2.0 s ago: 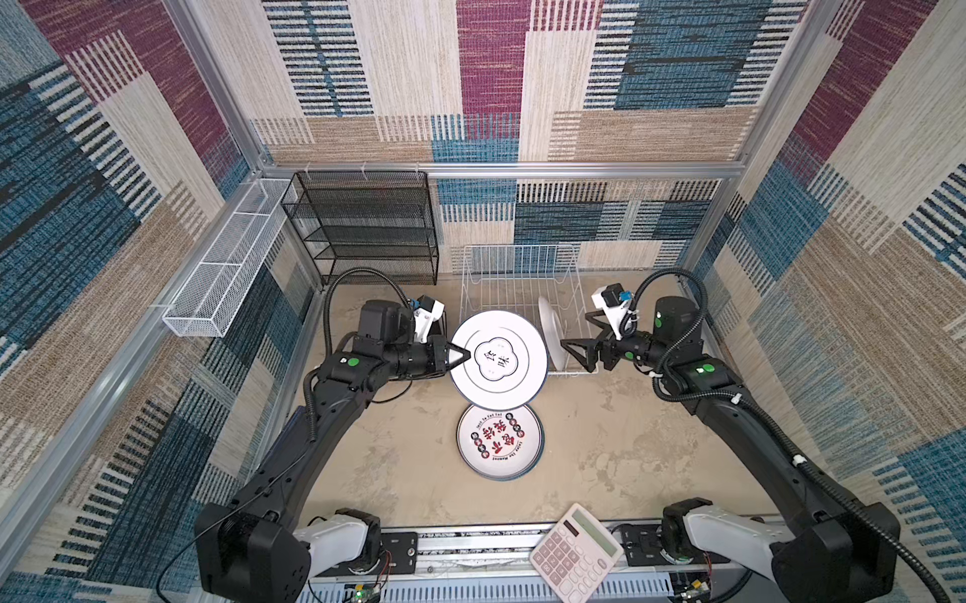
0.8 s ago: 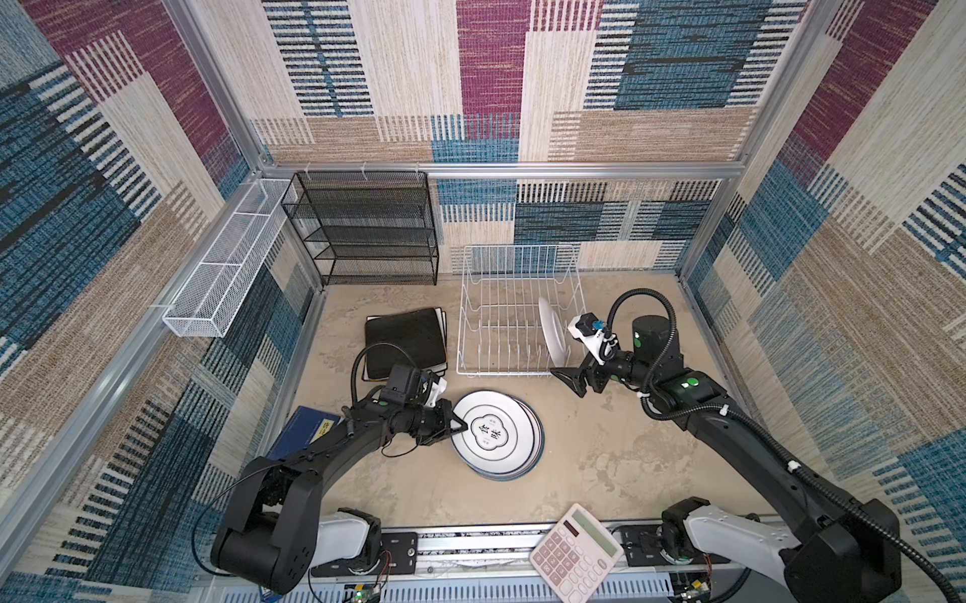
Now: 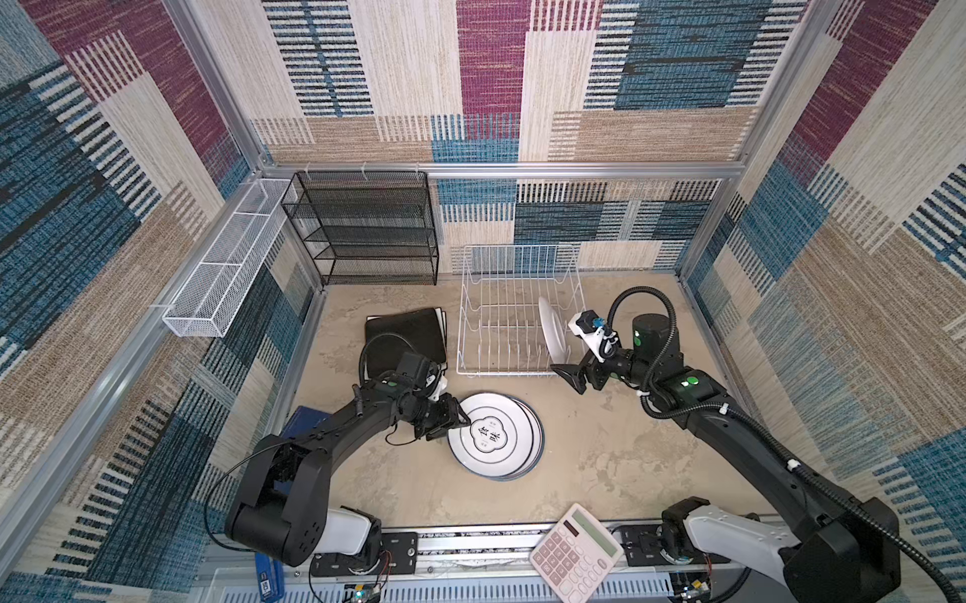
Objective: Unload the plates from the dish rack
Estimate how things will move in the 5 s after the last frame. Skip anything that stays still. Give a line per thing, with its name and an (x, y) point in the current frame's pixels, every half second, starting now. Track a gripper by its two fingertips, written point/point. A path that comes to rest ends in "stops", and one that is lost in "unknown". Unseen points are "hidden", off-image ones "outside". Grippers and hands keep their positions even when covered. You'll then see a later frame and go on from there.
plate with orange sunburst pattern: (552, 333) (552, 333) (552, 333) (552, 333) (552, 333) (552, 333) (554, 330) (556, 311) (543, 278) (519, 282) (513, 299)
robot's left gripper: (455, 431)/(470, 424) (457, 430)/(473, 423) (454, 396)/(472, 390) (499, 330)/(518, 328) (540, 321)/(558, 319) (551, 330)/(560, 328) (556, 329)/(559, 328) (565, 308)/(567, 307) (549, 281)/(551, 281) (505, 303)/(507, 305) (498, 327)/(499, 331)
robot's right gripper: (551, 367)/(574, 334) (552, 363)/(575, 332) (563, 341)/(595, 315) (581, 328)/(618, 316) (590, 333)/(626, 324) (590, 331)/(626, 323) (590, 330)/(626, 322) (591, 326)/(628, 318) (594, 311)/(631, 305) (574, 278)/(600, 277) (554, 280)/(570, 285)

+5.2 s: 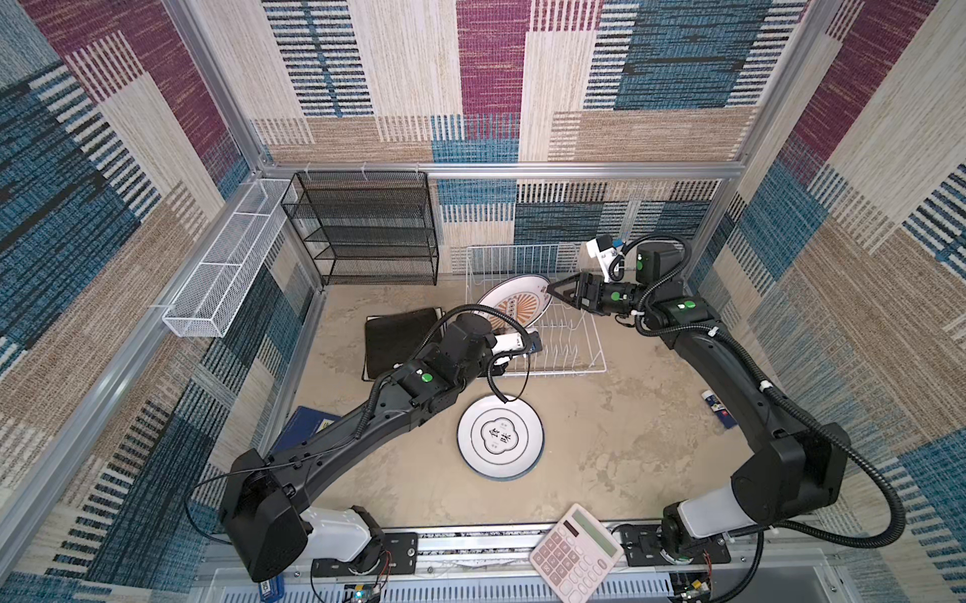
plate with orange sunburst pattern: (513, 306) (514, 315) (516, 317) (520, 309) (532, 299) (533, 299) (533, 304) (534, 309) (522, 313) (501, 357) (490, 411)
robot's left gripper: (501, 330)/(502, 333) (505, 340)/(505, 343) (505, 339)/(505, 342) (500, 322)/(506, 349) (473, 293)/(499, 319) (480, 298)/(500, 298) (500, 310)/(507, 307) (504, 311)/(506, 310) (492, 308)/(493, 308) (468, 359)/(470, 359) (458, 410)/(460, 410)
robot's right gripper: (548, 289)/(563, 295) (538, 317)/(548, 323) (539, 325)/(541, 327) (541, 315)/(542, 317) (557, 300)/(558, 302) (556, 302)/(558, 304) (552, 309)/(553, 310) (549, 306)/(554, 311) (561, 292)/(585, 288) (563, 328)/(588, 301) (547, 378)/(564, 342)

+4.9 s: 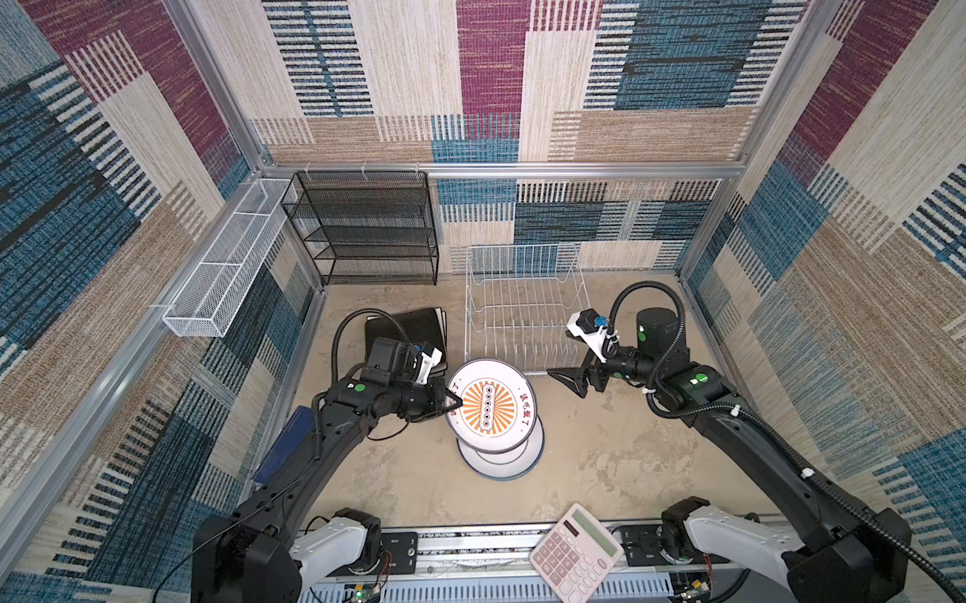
plate with orange sunburst pattern: (491, 406) (489, 431) (493, 432) stops
robot's left gripper: (459, 403)/(461, 402) (460, 428)/(462, 428) (467, 429)/(471, 427) (460, 425)/(477, 418) (457, 428)/(470, 425) (452, 428)/(472, 424) (436, 385)/(461, 386) (369, 363)/(413, 364) (351, 378)/(391, 373) (352, 371)/(391, 365) (353, 366)/(391, 361)
robot's right gripper: (548, 371)/(566, 335) (545, 390)/(561, 354) (545, 390)/(561, 354) (545, 388)/(562, 353) (545, 387)/(562, 352) (545, 388)/(564, 353) (562, 359)/(593, 331) (632, 344)/(675, 345) (642, 359)/(682, 367) (628, 351)/(666, 354) (622, 353)/(659, 352)

